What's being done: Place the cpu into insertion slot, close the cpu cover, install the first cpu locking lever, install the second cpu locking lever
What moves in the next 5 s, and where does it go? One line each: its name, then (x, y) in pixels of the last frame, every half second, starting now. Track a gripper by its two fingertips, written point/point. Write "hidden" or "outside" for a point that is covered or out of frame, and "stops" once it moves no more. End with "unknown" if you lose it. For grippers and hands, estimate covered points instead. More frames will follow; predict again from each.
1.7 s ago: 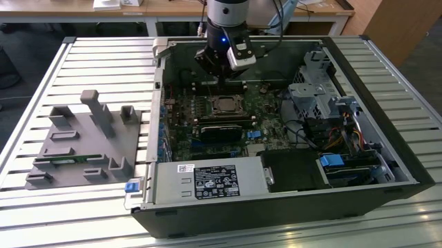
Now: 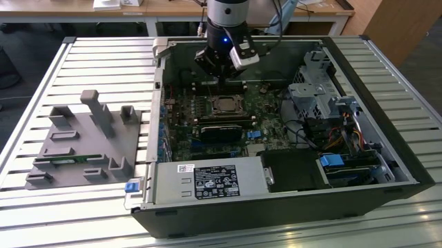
gripper: (221, 92)/(221, 92) (221, 92)/(221, 92) (221, 92)/(221, 92) (220, 92)/(220, 92) (214, 92)/(214, 92) (211, 93)/(211, 93) (206, 93)/(206, 93) (203, 92)/(203, 92) (202, 90)/(202, 90) stops

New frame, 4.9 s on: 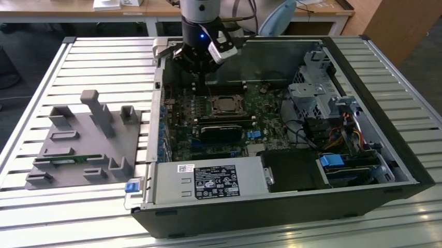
metal cpu locking lever: (209, 87) (210, 87) (211, 87) (212, 87) (213, 87) (215, 87) (219, 89) stops
gripper: (201, 88)/(201, 88) (202, 87)/(201, 87) (203, 87)/(203, 87) (207, 87)/(207, 87) (210, 87)/(209, 87) (210, 87)/(210, 87) (210, 87)/(210, 87) (211, 85)/(211, 85) (211, 86)/(211, 86) (214, 87)/(214, 87) (215, 88)/(215, 88)

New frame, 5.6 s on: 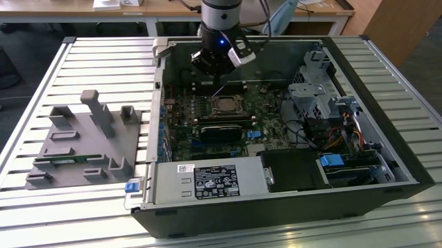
gripper: (216, 88)/(216, 88) (217, 88)/(216, 88) (217, 89)/(217, 89) (219, 89)/(218, 89) (221, 89)/(221, 89) (223, 89)/(223, 89) (224, 89)/(224, 89) (225, 90)/(225, 90) (226, 91)/(226, 91) (228, 92)/(228, 92) (229, 93)/(229, 93)

